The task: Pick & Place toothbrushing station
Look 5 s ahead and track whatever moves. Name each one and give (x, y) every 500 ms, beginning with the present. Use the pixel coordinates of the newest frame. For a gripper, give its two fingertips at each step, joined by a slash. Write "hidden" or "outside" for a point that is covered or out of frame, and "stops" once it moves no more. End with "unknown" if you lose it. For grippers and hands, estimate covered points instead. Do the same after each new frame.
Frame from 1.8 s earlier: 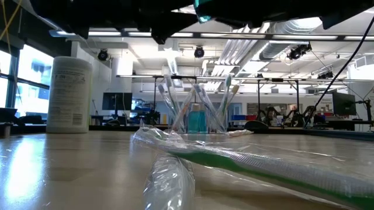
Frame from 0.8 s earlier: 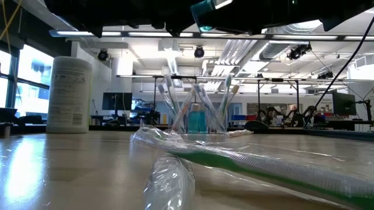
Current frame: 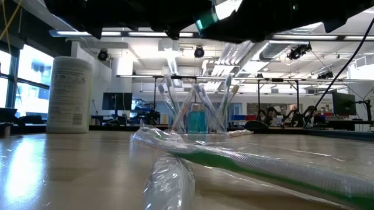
small teal mouthwash bottle: (205, 16) (201, 42) (204, 39) (205, 38) (205, 37) (205, 38) (205, 40) (208, 43) (209, 57) (206, 76) (199, 93)
robot's left gripper: (211, 11)/(210, 7) (207, 52)/(207, 50) (210, 48)/(211, 46) (210, 48)/(211, 46) (211, 47)/(212, 45) (211, 47)/(211, 45) (210, 48)/(211, 46) (211, 48)/(213, 41) (185, 69)/(192, 72) (164, 74)/(170, 79) (161, 68)/(167, 70)
robot's right gripper: (201, 31)/(200, 34) (225, 41)/(220, 44) (209, 17)/(207, 25) (205, 10)/(202, 18) (206, 7)/(202, 14) (204, 17)/(201, 22) (203, 20)/(201, 23) (203, 21)/(201, 25) (211, 34)/(212, 35) (202, 63)/(202, 64) (195, 78)/(197, 79)

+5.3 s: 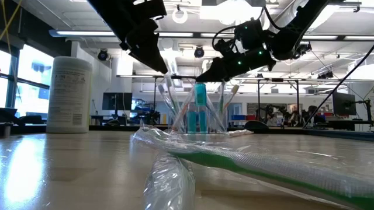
small teal mouthwash bottle: (200, 93) (201, 101) (202, 108) (203, 114) (205, 119) stops
wrapped pink toothbrush: (239, 133) (239, 133) (239, 133) (239, 133) (239, 133) (239, 133) (239, 133) (239, 133) (242, 133) (256, 133) (271, 133)
robot's left gripper: (159, 69)/(166, 71) (160, 69)/(166, 71) (159, 69)/(166, 71) (160, 70)/(166, 71) (154, 76)/(159, 77) (154, 77)/(158, 77) (154, 77)/(158, 77) (155, 77)/(158, 77) (156, 76)/(160, 75) (157, 77)/(158, 76) (163, 73)/(157, 67)
robot's right gripper: (197, 79)/(198, 79) (198, 86)/(200, 86) (198, 92)/(200, 92) (195, 86)/(203, 87) (217, 64)/(222, 69) (241, 93)/(253, 99) (238, 122)/(253, 127) (239, 126)/(254, 130) (241, 130)/(255, 134) (251, 137)/(257, 138) (262, 137)/(262, 137)

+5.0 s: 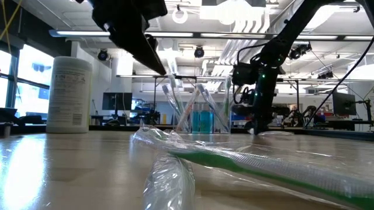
wrapped pink toothbrush: (271, 133) (282, 109) (286, 81) (267, 42) (248, 15) (247, 12) (247, 11) (245, 13) (242, 20) (212, 30) (184, 57)
robot's left gripper: (163, 73)/(157, 67) (175, 45)/(156, 24) (186, 38)/(176, 18) (204, 15)/outside (215, 11)/outside (226, 4)/outside outside outside outside (218, 21)/(219, 19) (187, 52)/(188, 52)
robot's right gripper: (262, 137)/(262, 137) (269, 114)/(269, 114) (261, 80)/(261, 80) (240, 21)/(240, 21) outside outside outside outside outside outside outside

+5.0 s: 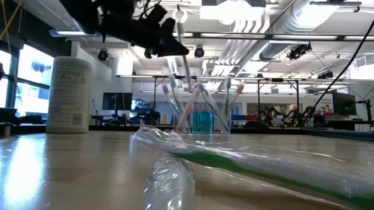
wrapped pink toothbrush: (184, 57) (179, 76) (176, 94) (179, 102) stops
robot's left gripper: (187, 52)/(188, 52) (174, 67)/(175, 67) (176, 84)/(177, 84) (179, 98)/(180, 98) (176, 100)/(184, 99) (175, 82)/(183, 80) (177, 60)/(181, 55) (174, 34)/(175, 25) (165, 16)/(165, 0) (159, 19)/(159, 4) (158, 22)/(158, 8)
robot's right gripper: outside outside outside outside outside outside outside outside outside (214, 47)/(210, 74) (206, 129)/(214, 133)

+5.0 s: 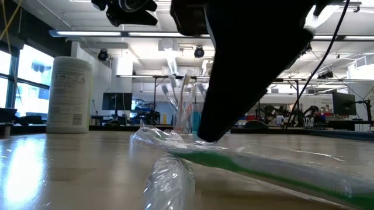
wrapped green toothbrush: (266, 168) (266, 168) (251, 156) (263, 102) (275, 48) (280, 8) (258, 26) (235, 44) (215, 55) (213, 61) (223, 76)
wrapped purple toothbrush: (169, 180) (169, 180) (169, 180) (174, 178) (179, 176) (182, 174) stops
robot's left gripper: (158, 22)/(158, 8) (153, 30)/(154, 16) (147, 37)/(147, 20) (144, 40)/(143, 22) (143, 41)/(142, 22) (145, 41)/(142, 26) (149, 38)/(146, 29) (170, 11)/(172, 0) (170, 34)/(173, 27) (166, 40)/(169, 32) (168, 44)/(173, 35)
robot's right gripper: (206, 129)/(214, 133) (211, 177)/(221, 165) (226, 192)/(229, 182) (246, 120)/(246, 120) outside outside/(261, 0) (238, 26)/(238, 27) (228, 38)/(228, 39) (212, 50)/(212, 50) (210, 56)/(210, 56) (217, 69)/(217, 69)

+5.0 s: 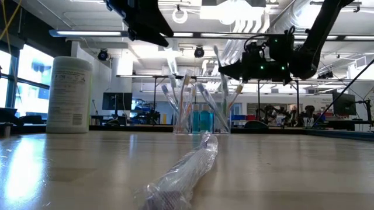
wrapped pink toothbrush: (182, 101) (182, 101) (182, 101) (182, 101) (186, 103) (189, 105) (191, 107) stops
wrapped green toothbrush: (223, 76) (219, 86) (218, 89) (216, 92) (217, 97) (219, 101) (219, 104) stops
robot's left gripper: (168, 44)/(173, 35) (175, 50)/(180, 40) (175, 50)/(180, 40) (175, 50)/(180, 40) (175, 50)/(180, 40) (175, 50)/(180, 40) (175, 50)/(180, 40) (175, 50)/(180, 40) (175, 50)/(180, 40) (175, 50)/(180, 40) (169, 32)/(167, 12)
robot's right gripper: (217, 69)/(217, 69) (214, 78)/(214, 78) (213, 80)/(213, 81) (211, 88)/(211, 88) (212, 91)/(213, 91) (213, 96)/(214, 96) (212, 99)/(213, 99) (214, 97)/(219, 96) (218, 85)/(224, 84) (220, 59)/(226, 59) (234, 11)/(236, 18)

